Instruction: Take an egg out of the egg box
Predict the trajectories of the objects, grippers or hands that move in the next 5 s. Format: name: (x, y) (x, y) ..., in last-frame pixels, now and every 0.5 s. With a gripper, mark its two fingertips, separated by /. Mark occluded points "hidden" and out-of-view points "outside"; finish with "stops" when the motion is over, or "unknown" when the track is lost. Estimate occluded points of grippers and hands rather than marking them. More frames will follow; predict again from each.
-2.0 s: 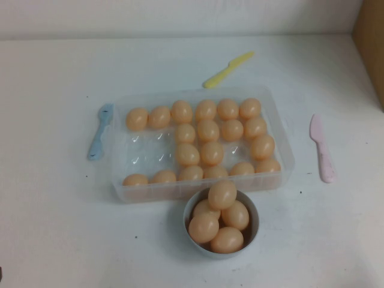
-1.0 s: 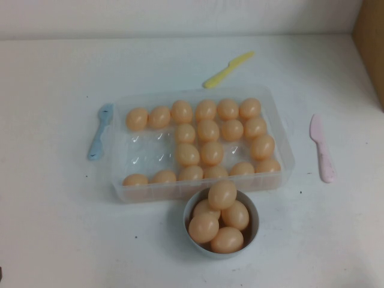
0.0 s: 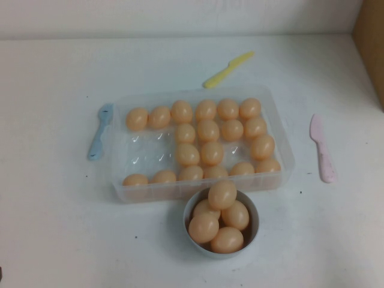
light brown egg: (232, 130) (232, 130) (232, 130) (232, 130) (232, 130) (232, 130) (232, 130) (232, 130) (239, 137) (245, 145) (244, 177)
robot's right gripper: outside outside outside (334, 121)/(334, 121) (269, 115)/(269, 115) (237, 125)/(245, 115) (222, 125)/(234, 106) (222, 138)/(233, 121) (227, 136)/(235, 122) (225, 100)/(238, 87) (234, 199)/(245, 184)

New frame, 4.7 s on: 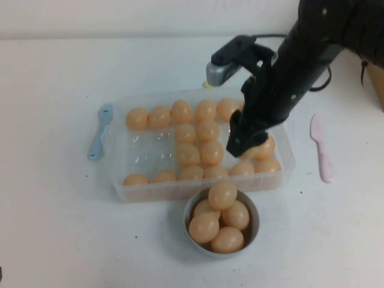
light brown egg: (248, 148) (241, 196) (233, 203) (235, 204) (238, 209) (241, 215) (244, 218) (247, 220) stops
robot's right gripper: (232, 147)/(245, 134) (231, 201)/(242, 186) (221, 207)/(233, 193) (224, 209)/(235, 195) (223, 210)/(236, 194) (228, 220)/(241, 205) (228, 223)/(242, 205) (218, 207)/(233, 192) (237, 158)/(238, 158) (335, 144)/(335, 144) (366, 220)/(366, 220)

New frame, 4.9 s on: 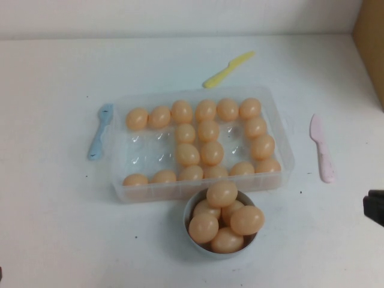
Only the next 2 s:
robot's right gripper: (368, 200)/(368, 200) (379, 217)/(379, 216) outside outside outside

